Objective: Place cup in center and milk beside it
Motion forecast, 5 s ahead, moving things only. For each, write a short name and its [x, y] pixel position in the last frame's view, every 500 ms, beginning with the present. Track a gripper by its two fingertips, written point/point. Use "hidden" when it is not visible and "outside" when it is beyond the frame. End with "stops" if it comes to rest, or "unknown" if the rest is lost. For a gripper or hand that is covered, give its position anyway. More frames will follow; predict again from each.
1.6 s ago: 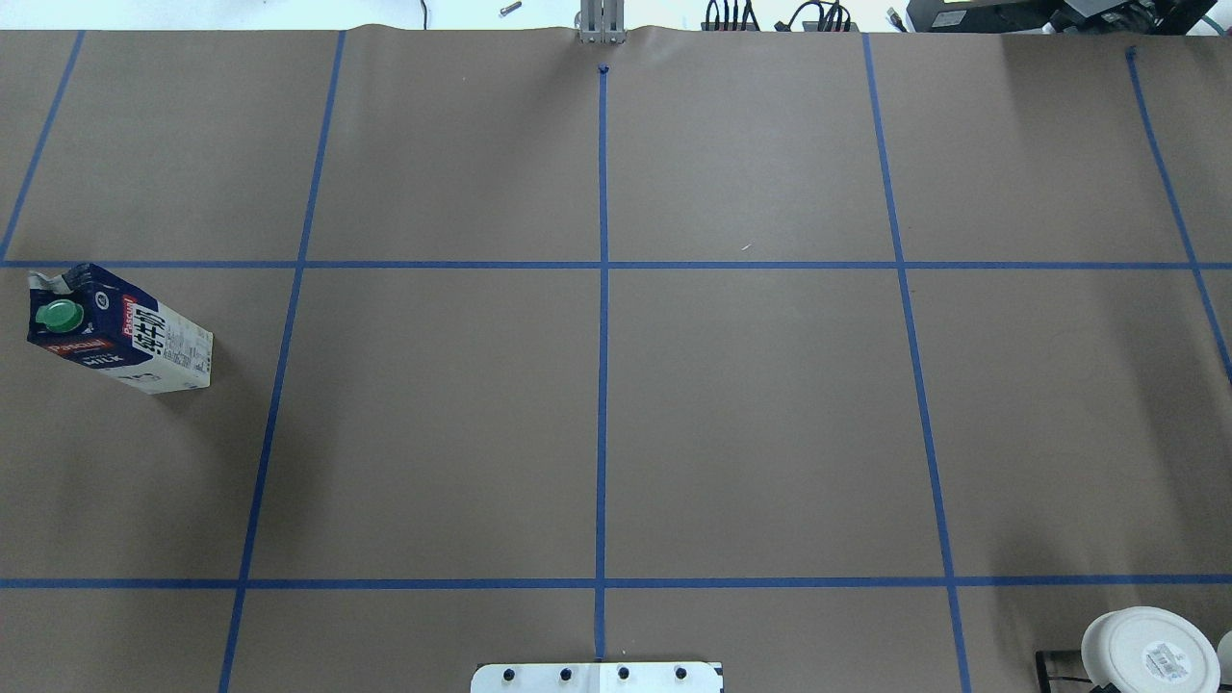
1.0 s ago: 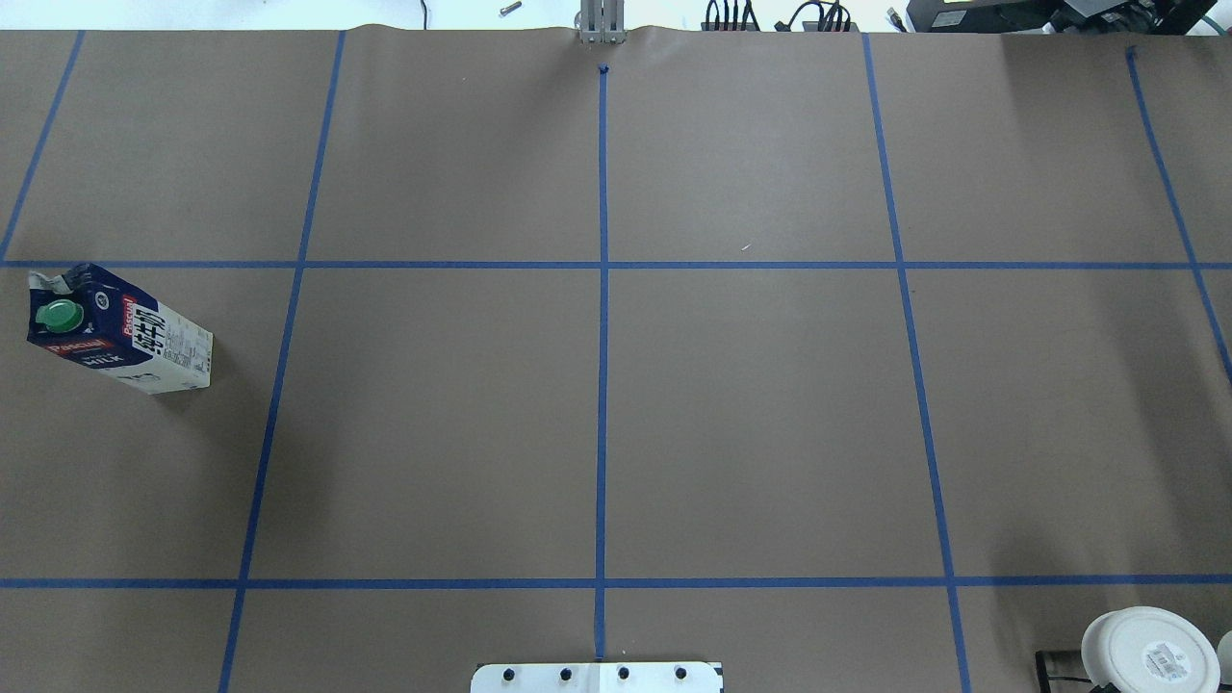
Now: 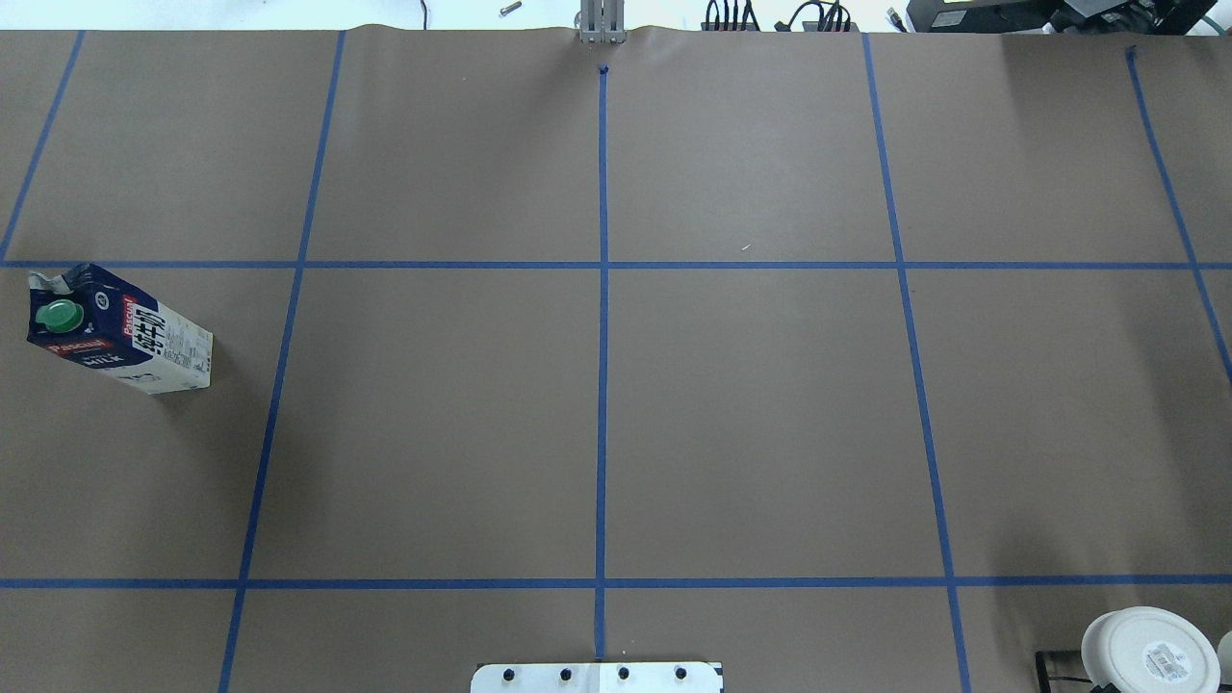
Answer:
white mug: hidden hidden hidden hidden hidden [1223, 269] [1135, 221] [941, 218] [813, 282] [707, 334] [674, 348]
robot's right gripper: outside outside outside outside outside outside [1207, 207]/[1210, 208] [972, 221]/[976, 223] [819, 287]/[823, 290] [733, 351]/[736, 353] [680, 372]/[683, 375]

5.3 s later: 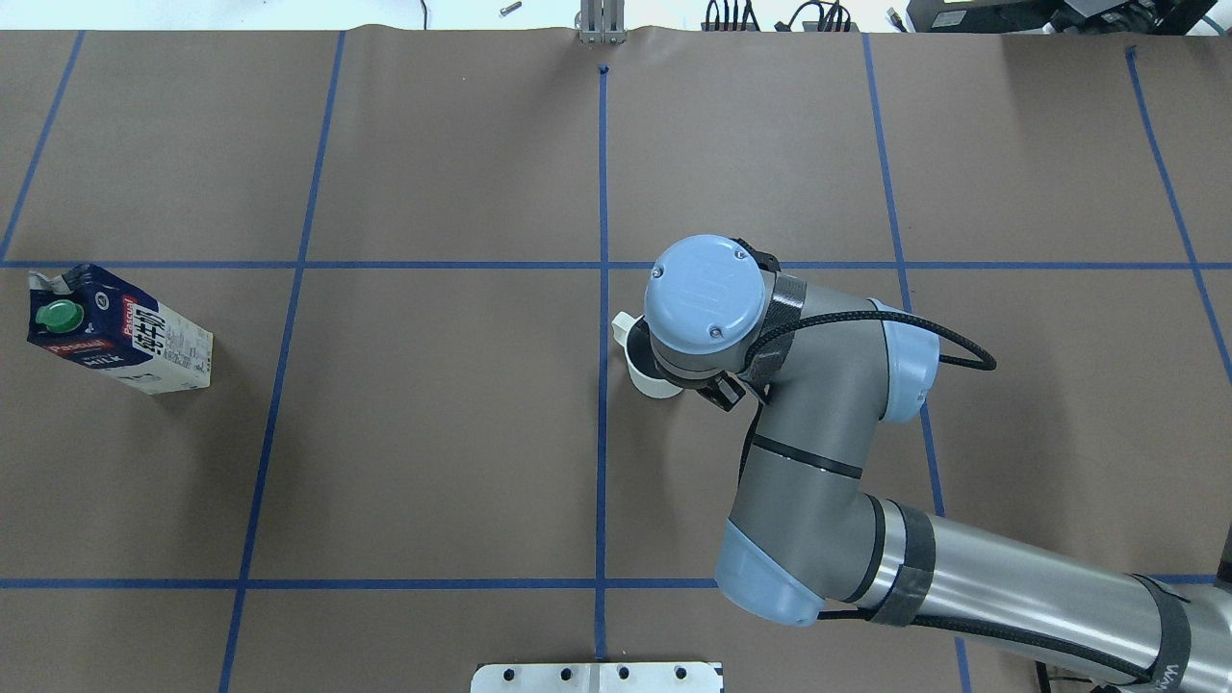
robot's left gripper: outside outside outside outside outside/[66, 263] [16, 304]/[96, 291] [27, 307]/[105, 295] [26, 313]/[105, 301] [31, 305]/[108, 294] [55, 300]/[106, 295] [56, 292]/[97, 289]
robot's right gripper: [683, 366]/[686, 369] [672, 314]/[713, 346] [781, 212]/[865, 248] [1033, 133]/[1125, 137] outside outside stops

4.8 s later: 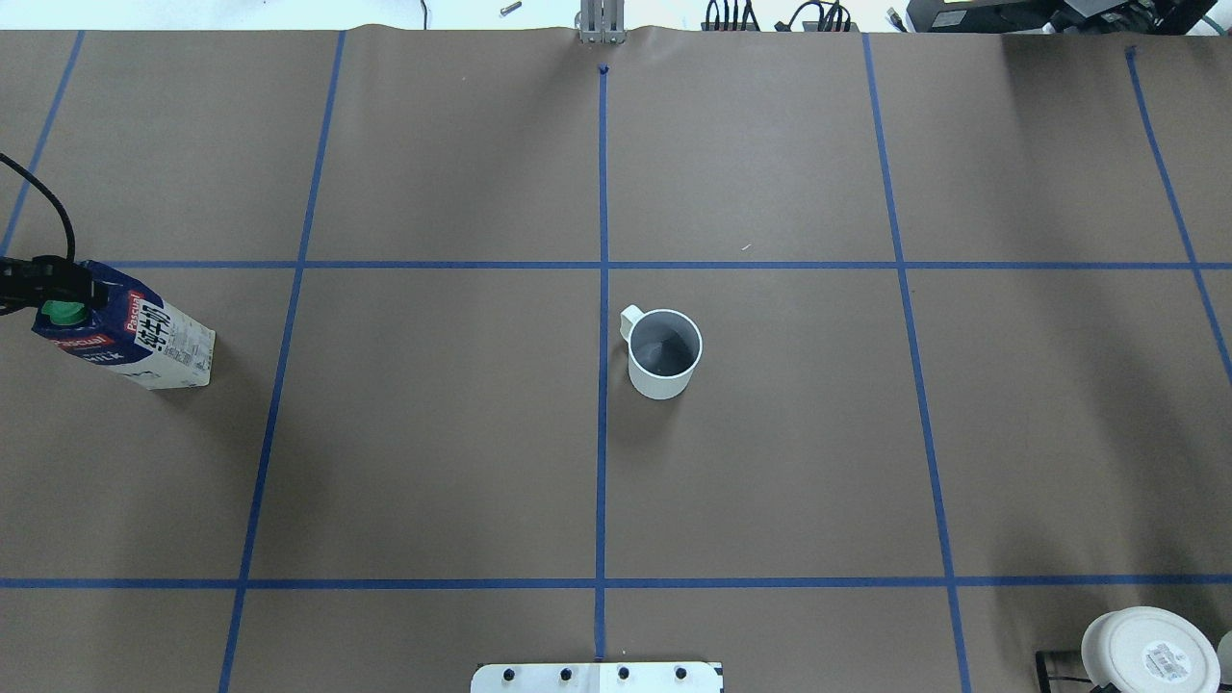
blue and white milk carton: [123, 327] [123, 313] [150, 283] [262, 264] [394, 302] [498, 335] [547, 357] [555, 357] stops
robot's left gripper: [58, 297]/[102, 293] [53, 285]/[93, 281] [79, 245]/[120, 240] [201, 219]/[245, 215] [368, 263]/[412, 257] [465, 286]/[510, 280] [519, 313]/[564, 309] [531, 317]/[575, 314] [518, 312]/[585, 309] [450, 251]/[541, 252] [261, 145]/[358, 164]

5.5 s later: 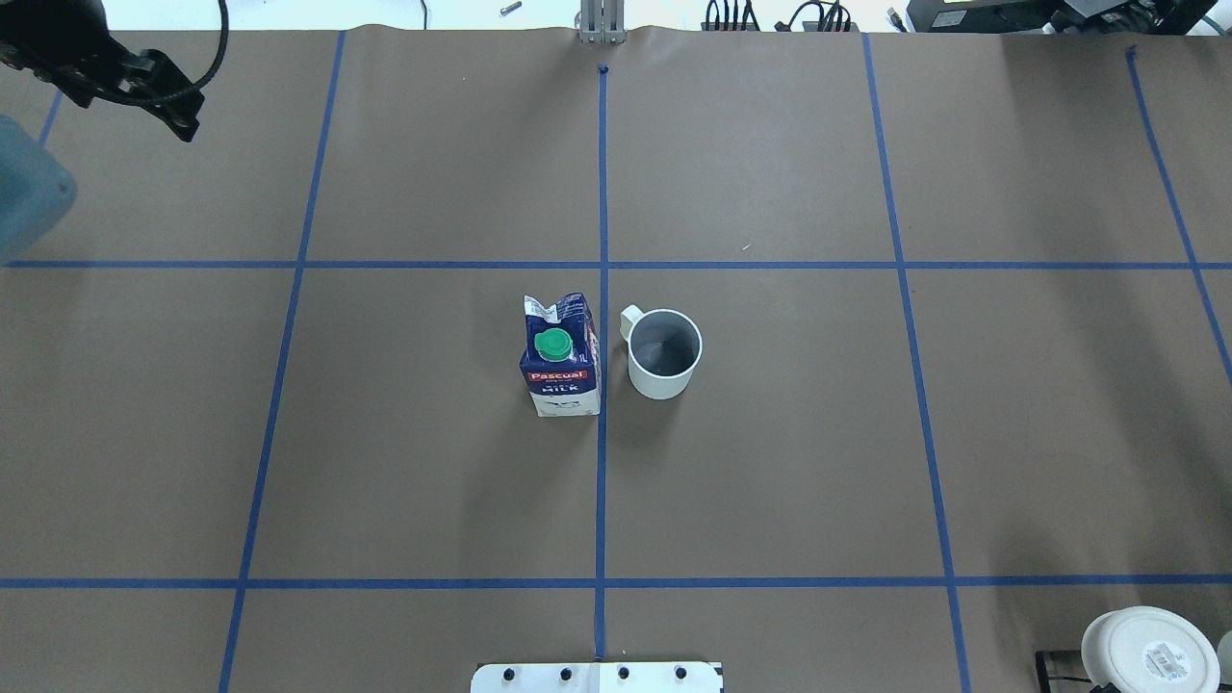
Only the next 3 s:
robot's left gripper: [93, 97]/[189, 130] outside/[1, 125] outside outside outside stops

